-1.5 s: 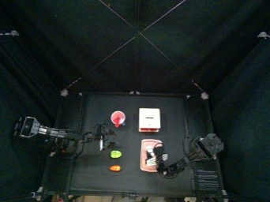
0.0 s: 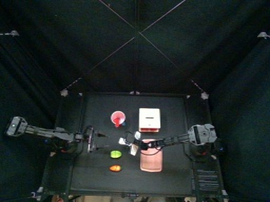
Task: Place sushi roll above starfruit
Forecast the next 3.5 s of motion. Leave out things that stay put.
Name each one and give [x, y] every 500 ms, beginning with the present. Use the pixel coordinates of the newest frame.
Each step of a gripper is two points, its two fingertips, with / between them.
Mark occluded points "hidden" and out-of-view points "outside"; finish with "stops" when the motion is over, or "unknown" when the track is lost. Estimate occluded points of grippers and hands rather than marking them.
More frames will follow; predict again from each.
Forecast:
sushi roll: [128, 144] [123, 142] [120, 142] [118, 141] [118, 140] [119, 140] [119, 141] [119, 143]
left gripper: [108, 137]/[107, 147] [108, 138]/[107, 148] [108, 141]/[106, 151] [107, 143]/[106, 153] stops
right gripper: [127, 148]/[129, 140] [122, 146]/[125, 139] [119, 146]/[121, 138] [118, 145]/[119, 138] [118, 144]/[119, 137] [118, 143]/[119, 136] [118, 145]/[119, 136] [118, 146]/[119, 135]

